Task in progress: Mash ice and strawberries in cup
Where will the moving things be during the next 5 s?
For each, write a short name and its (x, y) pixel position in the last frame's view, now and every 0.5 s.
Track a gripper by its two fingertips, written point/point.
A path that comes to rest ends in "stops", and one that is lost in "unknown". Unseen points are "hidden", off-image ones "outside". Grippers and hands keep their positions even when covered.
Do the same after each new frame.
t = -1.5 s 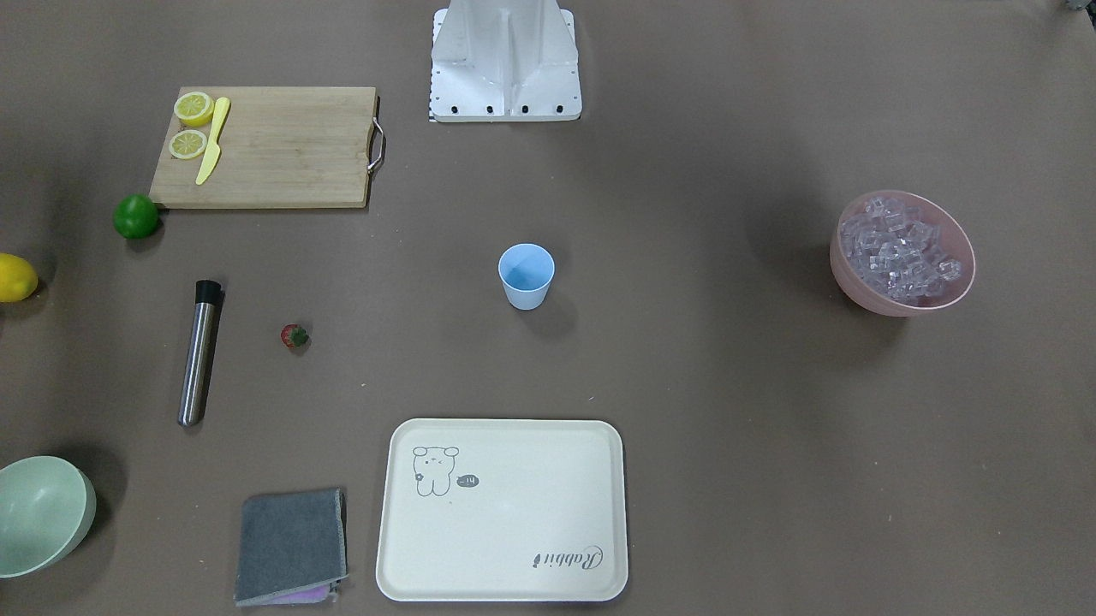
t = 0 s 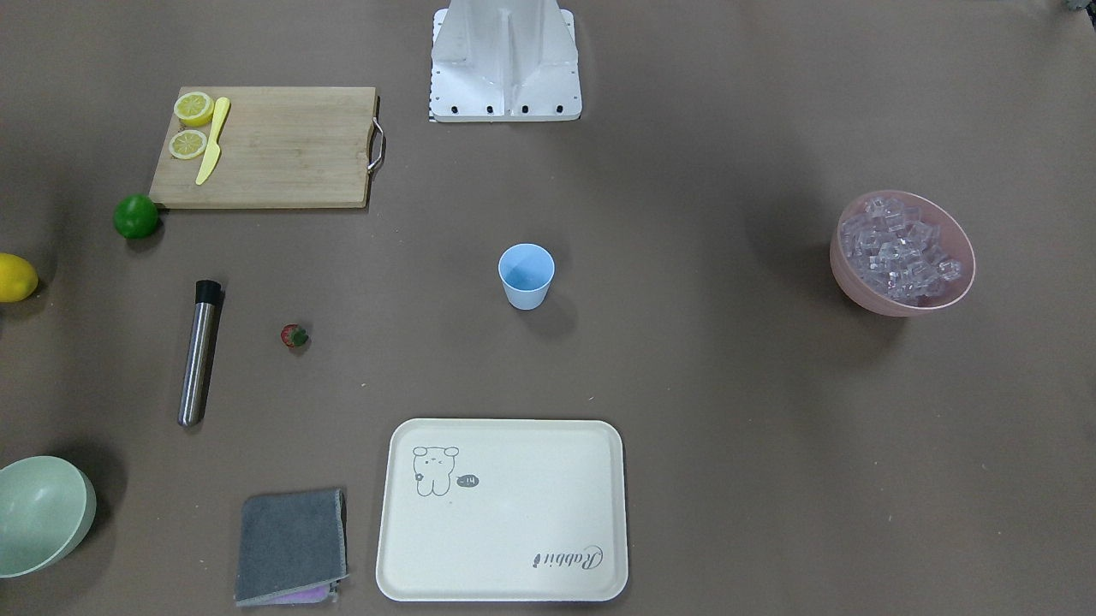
robot's left gripper: outside outside outside outside outside (1050, 278)/(981, 251) (966, 271)/(908, 239) (934, 268)/(882, 234) (917, 270)/(866, 236) (911, 274)/(869, 245) (913, 275)/(876, 250)

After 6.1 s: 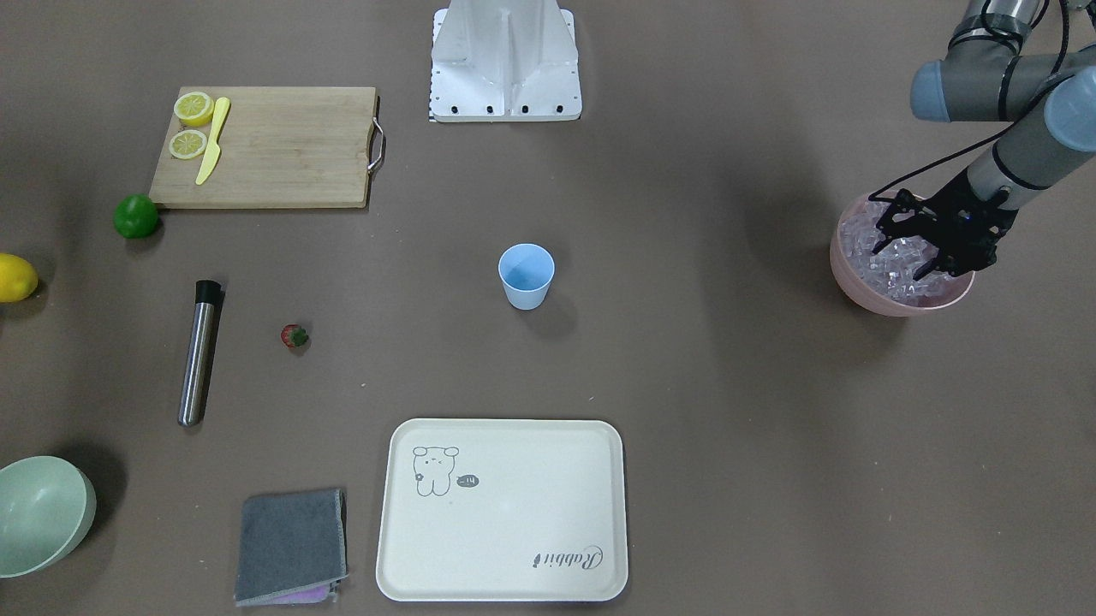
clear ice cube: (887, 262) (885, 263) (889, 265) (904, 269) (886, 274) (816, 278) (746, 283) (666, 279) (567, 259) (529, 255) (526, 258)
robot's left gripper: (915, 276)/(878, 251) (907, 274)/(872, 250) (891, 267)/(876, 257) (898, 271)/(886, 263) (923, 279)/(910, 271) (899, 298)/(885, 288) (799, 291)/(785, 281) (670, 281)/(656, 270) (565, 256)/(552, 247) (535, 259)/(523, 250) (536, 260)/(521, 248)

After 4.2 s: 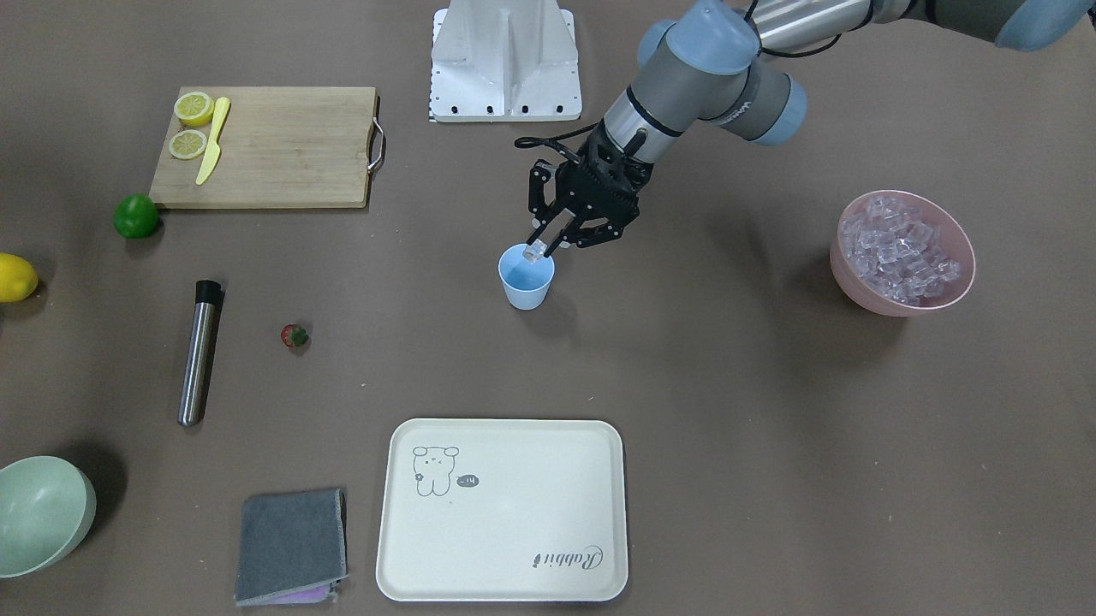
clear ice cube: (533, 252) (528, 256) (525, 263) (525, 278) (524, 287) stops
robot's left gripper: (547, 253)/(534, 244) (535, 260)/(523, 252) (547, 265)/(515, 239) (604, 289)/(552, 247) (734, 327)/(678, 280) (864, 333)/(806, 286) (927, 303)/(874, 256) (955, 269)/(907, 225) (943, 260)/(900, 219) (903, 265)/(869, 230) (893, 278)/(860, 243)

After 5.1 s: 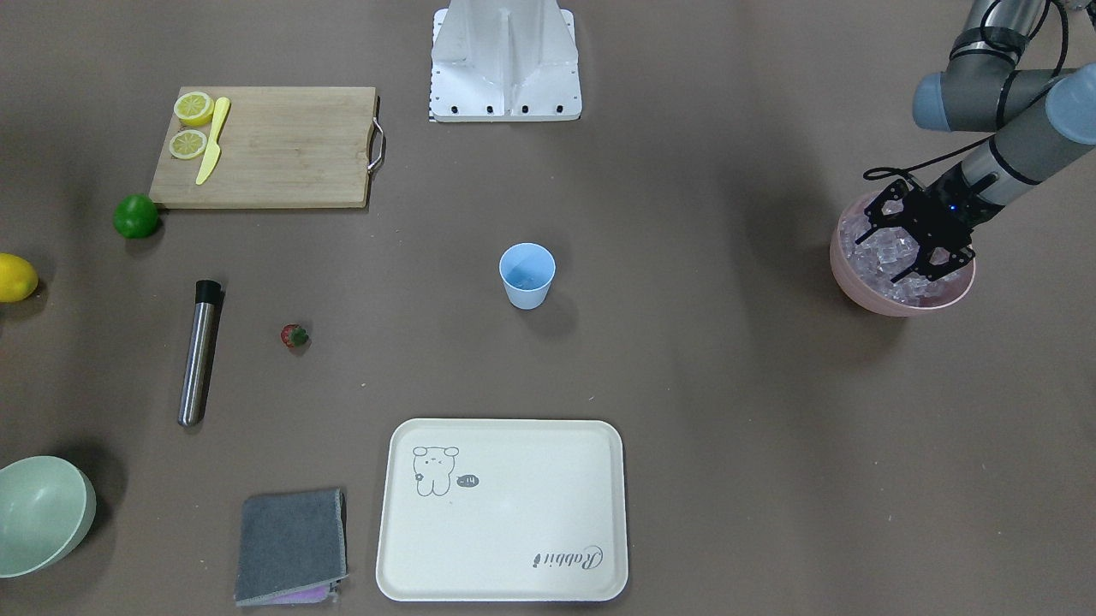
clear ice cube: (882, 250) (882, 250) (882, 250) (882, 250) (882, 250) (882, 250) (881, 251) (880, 251) (885, 249) (874, 253) (835, 265)
robot's left gripper: (893, 279)/(861, 243) (896, 275)/(865, 241) (901, 273)/(867, 237) (909, 274)/(870, 231) (906, 270)/(869, 229) (903, 267)/(869, 230) (902, 267)/(869, 230) (886, 258)/(872, 242) (889, 253)/(876, 237) (899, 261)/(886, 245) (859, 278)/(845, 260)

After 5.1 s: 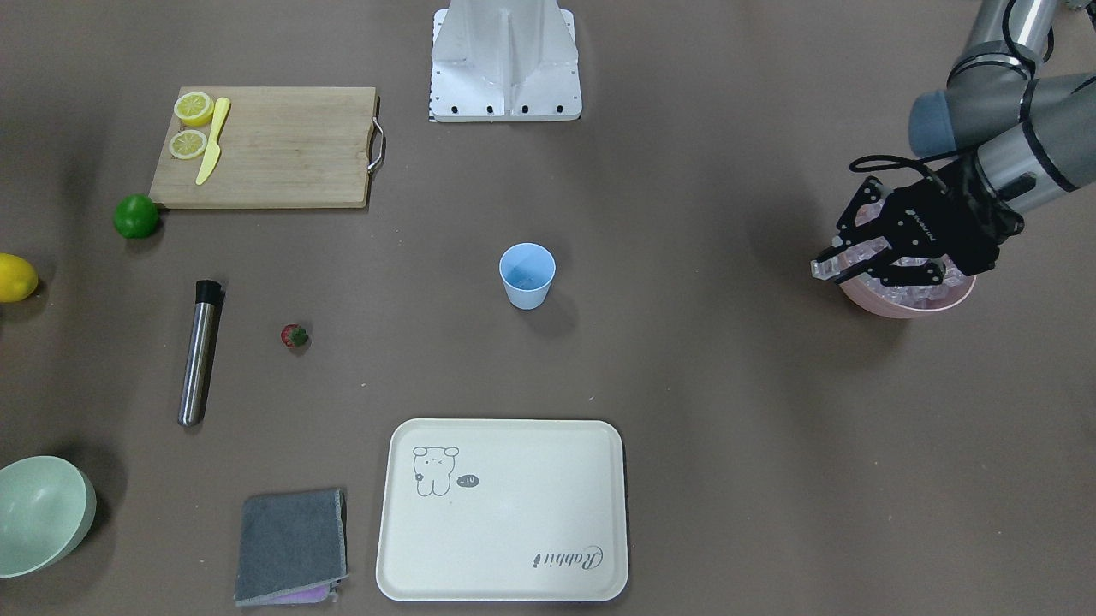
clear ice cube: (824, 269) (725, 258) (627, 248) (568, 242) (552, 244) (539, 253) (526, 261) (527, 272) (529, 281) stops
robot's left gripper: (833, 277)/(818, 259) (723, 261)/(709, 242) (616, 256)/(601, 239) (576, 251)/(559, 235) (547, 249)/(532, 235) (533, 259)/(518, 245) (535, 266)/(520, 252) (565, 281)/(522, 240) (670, 300)/(622, 247) (803, 308)/(758, 254) (905, 305)/(861, 252)

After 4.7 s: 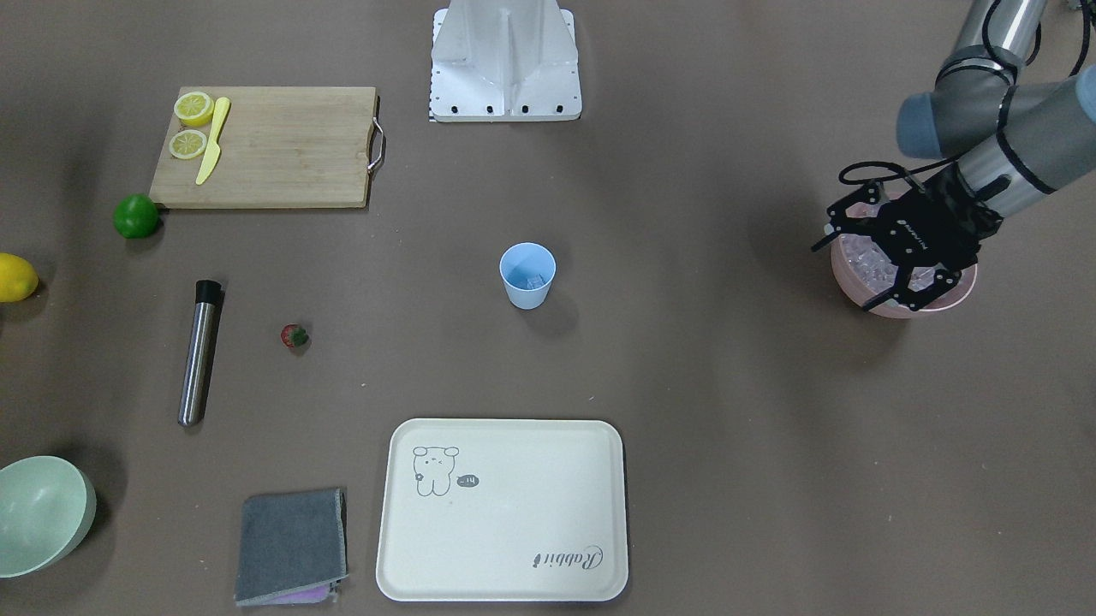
clear ice cube: (868, 262) (868, 262) (868, 262) (868, 262) (868, 262) (868, 262) (868, 262) (870, 268) (874, 277) (867, 285) (765, 276)
robot's left gripper: (860, 305)/(816, 251) (929, 310)/(885, 260) (940, 303)/(903, 263) (931, 288)/(899, 252) (905, 281)/(876, 244) (887, 278)/(863, 245) (879, 274)/(861, 248) (876, 262)/(866, 247) (893, 266)/(883, 250) (876, 296)/(863, 279) (761, 294)/(747, 275)

